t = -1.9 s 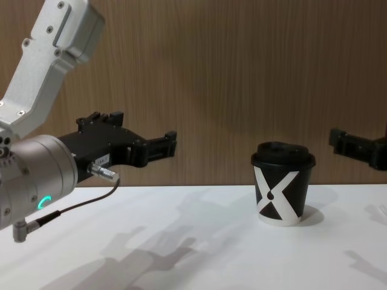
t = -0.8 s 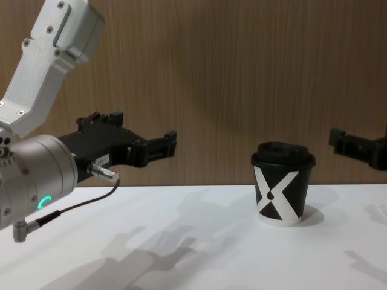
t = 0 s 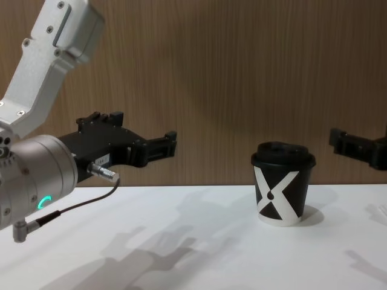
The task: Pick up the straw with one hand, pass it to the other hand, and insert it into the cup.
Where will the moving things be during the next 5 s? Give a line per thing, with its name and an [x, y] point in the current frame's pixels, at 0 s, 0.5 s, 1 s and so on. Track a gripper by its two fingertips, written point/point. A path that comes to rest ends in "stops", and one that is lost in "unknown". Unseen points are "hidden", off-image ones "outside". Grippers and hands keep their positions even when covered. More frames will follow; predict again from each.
right gripper: [334, 139]/[386, 122] [343, 150]/[386, 132] [359, 171]/[386, 150] [374, 198]/[386, 174] outside outside outside outside outside outside outside

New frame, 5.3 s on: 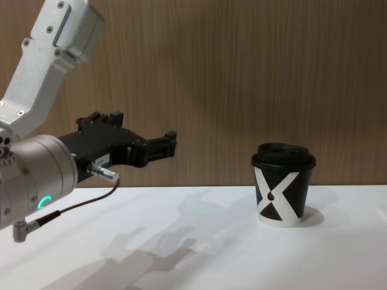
white straw: [383, 211] [383, 211] [383, 211] [383, 211] [383, 211] [383, 211] [383, 211] [381, 213] [374, 218] [377, 212] hidden

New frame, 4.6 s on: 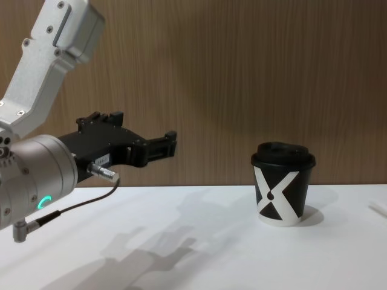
white straw: [380, 209] hidden hidden hidden hidden hidden hidden [386, 1] stops
left gripper: [119, 119]/[172, 143] [119, 119]/[172, 143] [119, 119]/[172, 143] [119, 119]/[172, 143] [119, 119]/[172, 143] [119, 119]/[172, 143] [119, 119]/[172, 143] [121, 118]/[173, 142] [132, 106]/[184, 125] [150, 89]/[201, 97] [178, 65]/[224, 55]

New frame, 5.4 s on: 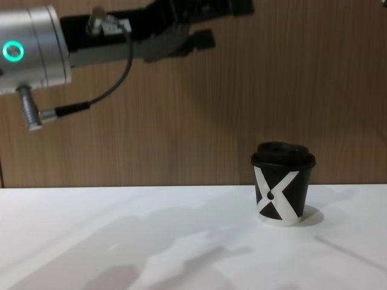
left gripper: [212, 38]/[251, 4] [236, 0]/[275, 0] [259, 0]/[299, 0] [283, 0]/[323, 0] [295, 0]/[336, 0] [307, 0]/[348, 0] [318, 0]/[359, 0] [326, 0]/[365, 0] [333, 0]/[358, 0] [340, 0]/[347, 0] [340, 0]/[347, 0]

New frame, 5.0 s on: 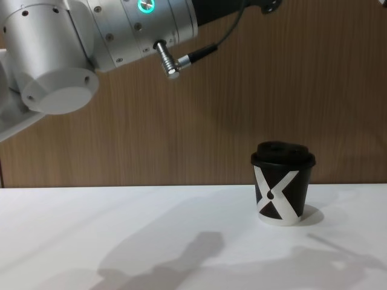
white straw: [382, 1] hidden hidden hidden [299, 33] [292, 37] [294, 45] [296, 54] [298, 61] [298, 66] [298, 70]
left gripper: [340, 0]/[347, 0] [340, 0]/[346, 0] [331, 2]/[338, 2] [310, 8]/[317, 6] [296, 15]/[303, 13] [293, 23]/[300, 24] [295, 35]/[302, 36] [297, 46]/[304, 48] [299, 56]/[305, 57] [299, 62]/[305, 64] [299, 68]/[305, 70]
right gripper: [385, 2]/[386, 4] [386, 1]/[372, 3] [386, 0]/[363, 2] [386, 0]/[360, 4] stops

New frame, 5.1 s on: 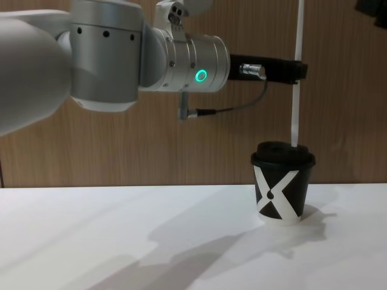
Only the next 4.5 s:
white straw: [298, 71] [299, 76] [297, 107] [295, 143] stops
left gripper: [299, 69]/[305, 71] [301, 74]/[307, 77] [300, 78]/[311, 82] [296, 81]/[318, 86] [285, 80]/[324, 86] [272, 70]/[320, 76] [258, 45]/[310, 53] [245, 22]/[299, 29] [241, 14]/[297, 21] [240, 13]/[296, 19]

